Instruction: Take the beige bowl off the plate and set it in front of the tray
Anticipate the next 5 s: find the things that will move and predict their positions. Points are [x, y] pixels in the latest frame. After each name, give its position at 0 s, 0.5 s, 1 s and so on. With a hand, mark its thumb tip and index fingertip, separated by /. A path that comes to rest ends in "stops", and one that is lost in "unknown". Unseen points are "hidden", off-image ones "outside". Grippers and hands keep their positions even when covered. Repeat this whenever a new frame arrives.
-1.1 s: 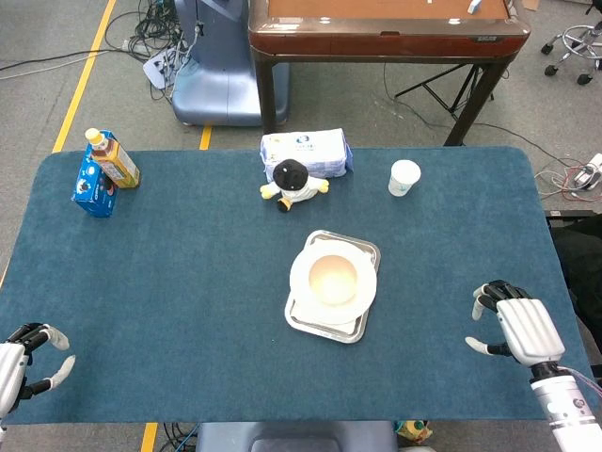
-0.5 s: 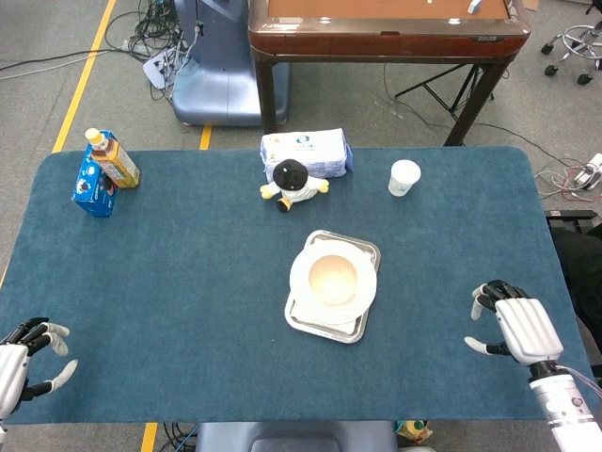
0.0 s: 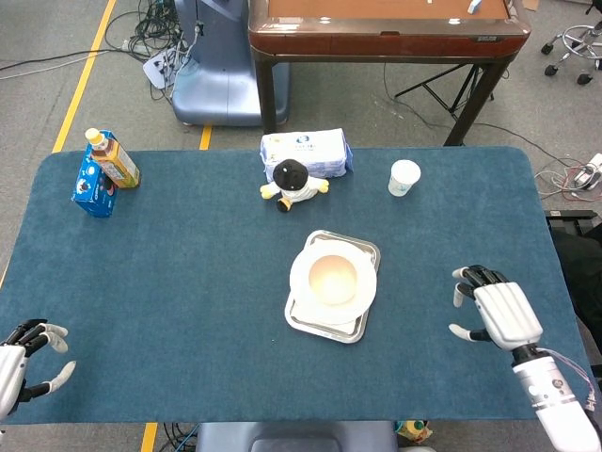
beige bowl: [333, 280] [333, 280] [333, 280] [333, 280] [333, 280] [333, 280] [333, 280] [333, 280] [350, 279] [358, 276] [354, 279]
left robot hand: [74, 362]/[66, 351] [73, 362]/[64, 352] [70, 361]/[60, 352] [66, 361]/[56, 351] [63, 361]/[53, 352] [61, 362]/[51, 352] stops
right robot hand: [450, 326]/[457, 306] [418, 308]/[419, 289] [385, 303]/[381, 286] [367, 302]/[360, 288] [359, 302]/[351, 290] [353, 304]/[344, 292] [351, 304]/[344, 293] [350, 303]/[346, 295] [351, 302]/[348, 295] [351, 300]/[349, 292] [346, 305]/[344, 296]

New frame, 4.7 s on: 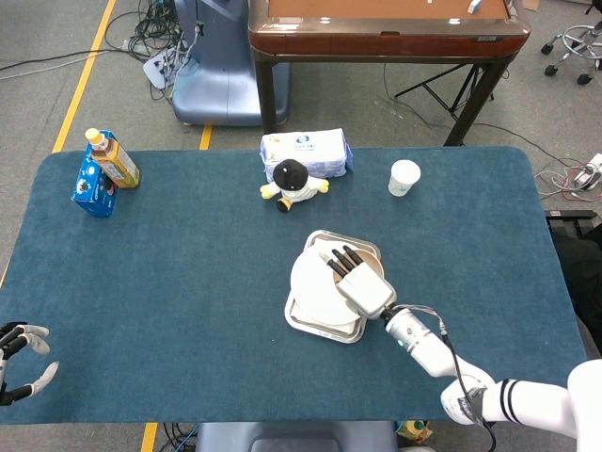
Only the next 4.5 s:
beige bowl: [358, 274] [351, 282] [338, 319] [336, 340] [334, 356] stops
left robot hand: [57, 363]/[48, 353] [59, 362]/[49, 352] [59, 362]/[49, 352] [58, 362]/[47, 352] [56, 362]/[46, 352] [54, 362]/[44, 352] [54, 362]/[43, 352] [55, 362]/[45, 352] [62, 363]/[52, 353] [71, 363]/[61, 352]
right robot hand: [351, 299]/[349, 291] [343, 309]/[341, 299] [331, 348]/[330, 337] [332, 370]/[329, 358] [332, 387]/[329, 375] [335, 390]/[327, 376] [341, 391]/[323, 373] [353, 375]/[334, 353] [387, 341]/[381, 315] [452, 329]/[457, 302]

